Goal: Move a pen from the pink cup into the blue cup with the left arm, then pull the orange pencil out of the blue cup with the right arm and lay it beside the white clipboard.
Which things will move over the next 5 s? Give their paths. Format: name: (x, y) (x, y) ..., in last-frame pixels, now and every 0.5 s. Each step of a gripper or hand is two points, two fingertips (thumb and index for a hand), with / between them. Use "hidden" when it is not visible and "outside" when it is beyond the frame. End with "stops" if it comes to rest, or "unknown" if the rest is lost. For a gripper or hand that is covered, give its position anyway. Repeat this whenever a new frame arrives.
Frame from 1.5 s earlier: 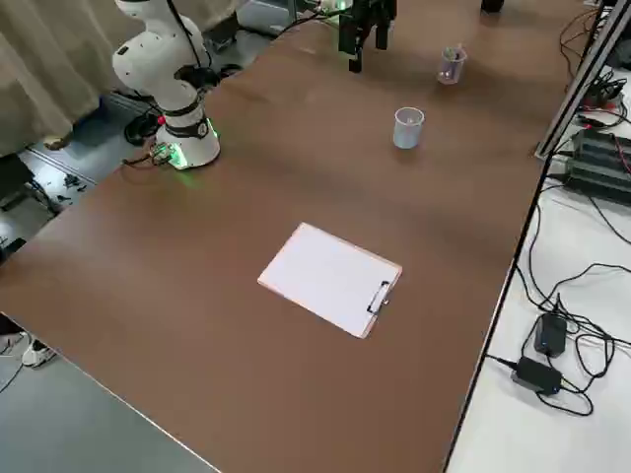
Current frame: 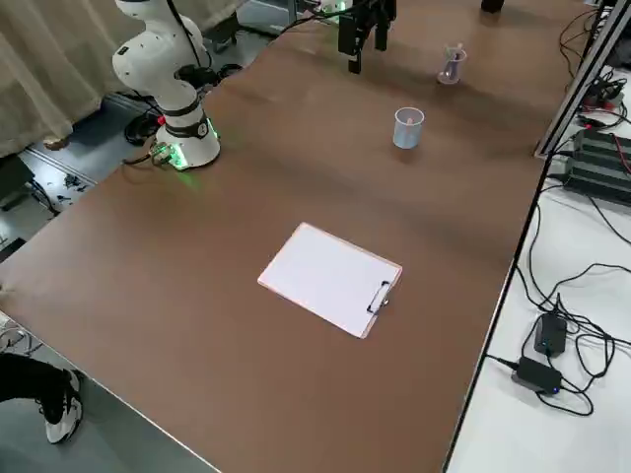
blue pen: (451, 64) (451, 64) (451, 64) (451, 64) (451, 64) (451, 64) (452, 63) (453, 61) (453, 53) (450, 36) (438, 40)
right gripper: outside outside outside (451, 57)/(466, 51) (450, 58)/(463, 53) (450, 59)/(460, 55) (453, 56)/(461, 53) (457, 52)/(462, 49) (458, 41)/(462, 39) (454, 22)/(459, 20) (442, 24)/(446, 22)

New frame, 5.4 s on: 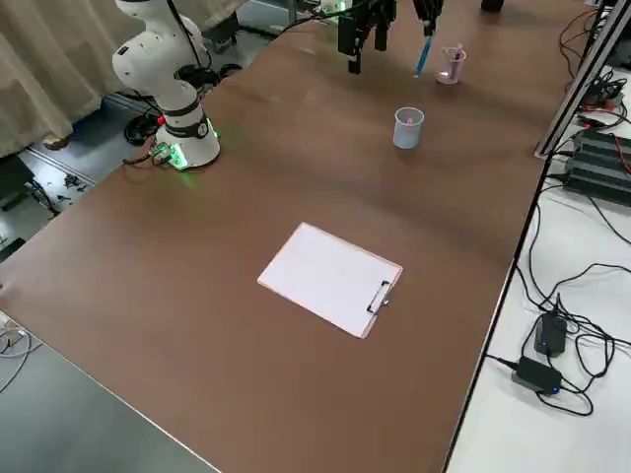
blue pen: (423, 56) (419, 72) (415, 88) (412, 105) (412, 125) stops
left gripper: (354, 73)/(381, 50) (354, 73)/(381, 50) (354, 72)/(381, 50) (354, 72)/(381, 50) (354, 72)/(380, 50) (358, 78)/(383, 57) (383, 100)/(399, 84) (408, 121)/(416, 111) (409, 129)/(416, 120) stops
right gripper: (427, 36)/(432, 34) (422, 53)/(427, 50) (418, 69)/(423, 66) (413, 81)/(420, 78) (417, 74)/(431, 66) (444, 49)/(456, 38) outside outside outside outside outside

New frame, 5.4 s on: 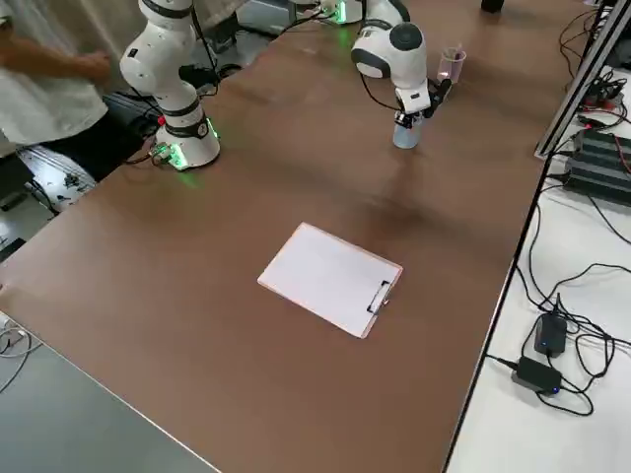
orange pencil: (407, 129) (407, 129) (407, 129) (407, 129) (407, 129) (409, 123) (410, 116) (406, 113) (394, 115) (359, 159) (356, 187)
left gripper: (405, 127)/(411, 120) (406, 125)/(410, 121) (406, 124)/(410, 121) (406, 124)/(410, 120) (406, 123)/(410, 119) (407, 116)/(411, 112) (407, 109)/(411, 106) (404, 105)/(408, 102) (396, 105)/(400, 102) (364, 151)/(368, 147) (364, 184)/(368, 180)
human hand: (104, 55)/(109, 64) (148, 29)/(153, 35) outside outside outside outside outside outside outside outside outside

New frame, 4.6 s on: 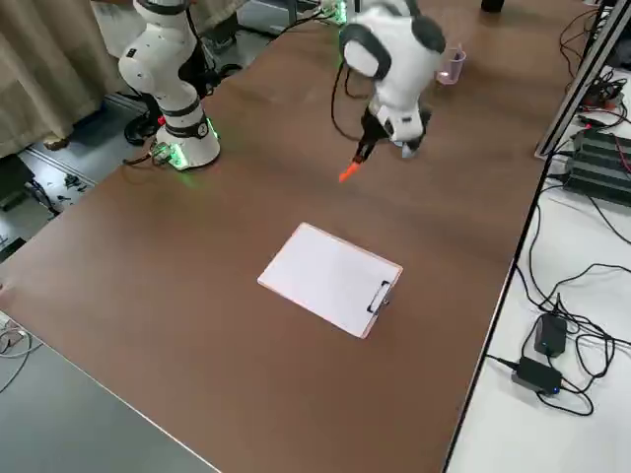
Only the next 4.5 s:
orange pencil: (351, 169) (358, 192) (364, 208) (368, 216) (373, 224) stops
left gripper: (357, 163)/(361, 159) (366, 189)/(370, 185) (374, 209)/(378, 205) (381, 220)/(385, 215) (388, 231)/(392, 226) (393, 237)/(397, 228) (395, 238)/(401, 226) (389, 165)/(402, 149) (382, 92)/(403, 72) (374, 65)/(400, 44)

